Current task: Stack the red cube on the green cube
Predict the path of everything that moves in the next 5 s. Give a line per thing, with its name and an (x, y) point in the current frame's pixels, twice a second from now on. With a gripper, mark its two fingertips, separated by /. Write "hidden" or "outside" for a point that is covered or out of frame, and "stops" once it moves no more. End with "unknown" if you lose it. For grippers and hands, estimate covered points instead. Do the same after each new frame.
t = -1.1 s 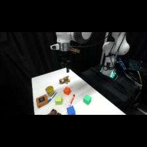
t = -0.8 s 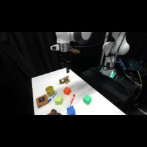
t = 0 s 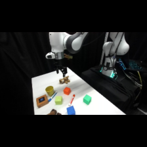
gripper: (58, 73)/(64, 76) (57, 76)/(64, 79) (59, 79)/(66, 82) (62, 82)/(68, 84) (62, 85)/(69, 88) (63, 87)/(70, 90) (63, 88)/(70, 91) (64, 89)/(71, 92) (65, 90)/(69, 92) (64, 90)/(68, 92) (65, 88)/(68, 90)

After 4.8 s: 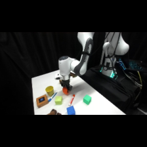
red cube: (66, 90) (67, 86) (70, 83) (75, 83) (82, 86) (86, 90) (87, 93) (87, 95) stops
gripper: (65, 90)/(68, 92) (66, 85)/(69, 88) (69, 81)/(72, 84) (74, 82)/(78, 84) (80, 85)/(84, 87) (84, 89)/(89, 92) (85, 92)/(90, 95) (86, 94)/(90, 97) (85, 95)/(90, 98) (84, 93)/(92, 99) (83, 92)/(91, 98)

